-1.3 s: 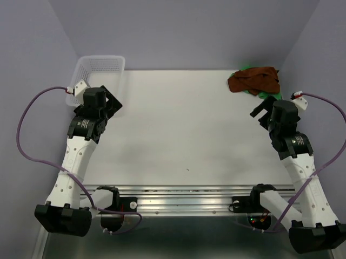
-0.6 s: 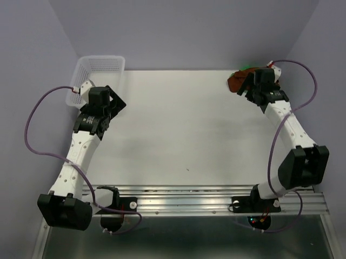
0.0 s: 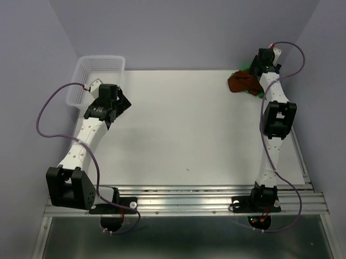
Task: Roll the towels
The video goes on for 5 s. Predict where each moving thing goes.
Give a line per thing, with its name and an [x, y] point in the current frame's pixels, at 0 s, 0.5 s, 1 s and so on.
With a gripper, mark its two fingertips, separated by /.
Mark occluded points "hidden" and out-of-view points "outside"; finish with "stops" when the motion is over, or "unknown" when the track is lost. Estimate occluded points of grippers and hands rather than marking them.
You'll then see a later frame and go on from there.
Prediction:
brown towel: [254, 80] [254, 80] [254, 80] [254, 80] [258, 57] [203, 55] [182, 126] [185, 127] stops
robot's left gripper: [110, 115]/[125, 104] [110, 117]/[125, 106] [108, 116]/[122, 105] [107, 115]/[122, 104] [108, 111]/[122, 99] [104, 112]/[119, 100] [107, 124]/[122, 113] [125, 147]/[139, 137] [135, 138]/[145, 131] [144, 132]/[144, 132] [144, 129]/[144, 129]
robot's right gripper: [256, 73]/[269, 79] [260, 75]/[267, 78] [261, 79]/[267, 81] [263, 78]/[263, 79] [277, 31]/[277, 31] [219, 16]/[219, 16] [233, 100]/[244, 106] [231, 113]/[248, 116] [209, 135]/[226, 133] [211, 134]/[227, 133] [215, 137]/[221, 136]

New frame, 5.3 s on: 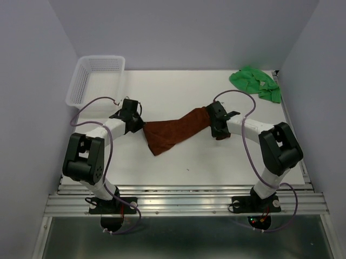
brown towel: [187, 127] [176, 111] [171, 99] [192, 124] [195, 150] [197, 149] [198, 139] [195, 123] [195, 119] stops
robot's left gripper: [143, 126]/[143, 126] [129, 100]/[129, 100] [78, 89]/[78, 89] [111, 91]/[111, 91] [127, 117]/[142, 107] [145, 147]/[160, 139] [146, 137]/[160, 129] [144, 112]/[158, 106] [129, 136]/[144, 127] [132, 153]/[144, 144] [137, 147]/[144, 142]
robot's right gripper: [218, 135]/[219, 135] [237, 101]/[237, 101] [287, 79]/[287, 79] [272, 85]/[272, 85] [233, 111]/[251, 110] [225, 123]/[243, 125] [222, 125]/[238, 128] [222, 108]/[237, 112] [239, 113]/[256, 121] [241, 123]/[258, 132] [242, 125]/[259, 133]

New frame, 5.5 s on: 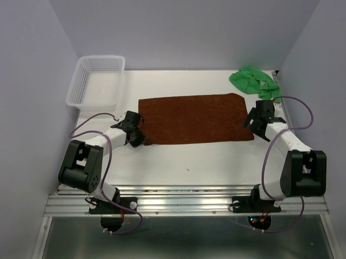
brown towel: [195, 119] [195, 119] [197, 119] [196, 118] [194, 119] [198, 126] [197, 127] [197, 124] stops
robot's left gripper: [144, 142]/[144, 142] [143, 142]/[143, 142] [143, 142]/[143, 142] [143, 133]/[143, 133] [129, 104]/[129, 104] [110, 112]/[110, 112] [126, 124]/[126, 124] [137, 112]/[137, 112] [139, 96]/[139, 96] [138, 104]/[138, 104] [136, 115]/[136, 115]
robot's right gripper: [248, 127]/[264, 136] [244, 135]/[259, 143] [248, 135]/[255, 139] [251, 130]/[251, 130] [274, 104]/[274, 104] [301, 108]/[301, 108] [276, 123]/[276, 123] [255, 117]/[255, 117] [250, 99]/[250, 99] [249, 106]/[249, 106] [250, 117]/[250, 117]

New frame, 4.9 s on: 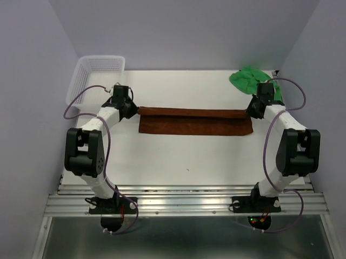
robot's left gripper: [136, 111]/[136, 111] [136, 120]/[136, 120] [136, 125]/[136, 125] [136, 129]/[136, 129] [131, 132]/[137, 128] [123, 129]/[137, 119] [140, 121]/[154, 113] [140, 127]/[153, 118] [139, 127]/[152, 118] [130, 125]/[144, 117] [133, 127]/[138, 124]
robot's right gripper: [250, 114]/[250, 114] [251, 118]/[251, 118] [250, 125]/[250, 125] [249, 128]/[250, 128] [248, 129]/[255, 132] [245, 119]/[262, 126] [228, 115]/[241, 121] [231, 124]/[246, 131] [233, 122]/[248, 129] [239, 118]/[254, 125] [239, 123]/[251, 128]

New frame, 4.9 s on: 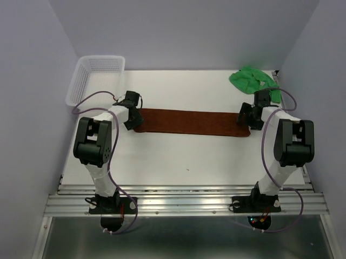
brown towel: [192, 122] [192, 122] [200, 121] [216, 120] [221, 119] [215, 120] [207, 121] [202, 122] [198, 122] [195, 123] [194, 124]
robot's left gripper: [133, 128]/[139, 124] [135, 125]/[139, 123] [140, 128]/[145, 126] [160, 135]/[165, 132] [162, 133]/[170, 129] [166, 129]/[167, 129] stops
robot's right gripper: [238, 123]/[251, 128] [242, 126]/[244, 126] [252, 120]/[252, 120] [267, 109]/[267, 109] [271, 104]/[271, 104] [254, 103]/[254, 103] [230, 102]/[230, 102] [208, 107]/[208, 107] [192, 109]/[192, 109] [179, 110]/[179, 110] [176, 114]/[176, 114]

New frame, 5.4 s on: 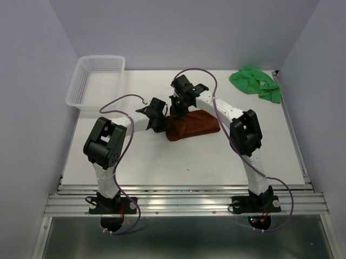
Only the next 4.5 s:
brown towel: [192, 125] [190, 126] [189, 126] [190, 125] [191, 125] [188, 132] [185, 137] [184, 136] [182, 135] [180, 133]
robot's left gripper: [166, 130]/[167, 129] [157, 130]/[160, 128] [145, 127]/[149, 125] [158, 127]/[162, 125] [167, 133]/[170, 132] [173, 116]/[176, 115] [165, 106]/[169, 105] [165, 154]/[176, 151] [177, 161]/[178, 161] [165, 155]/[165, 155]
robot's right gripper: [172, 119]/[172, 119] [165, 123]/[168, 123] [155, 124]/[169, 123] [185, 110]/[201, 112] [198, 125]/[213, 127] [176, 154]/[191, 154] [166, 140]/[182, 134] [194, 137]/[211, 126] [196, 139]/[213, 128] [184, 163]/[192, 146]

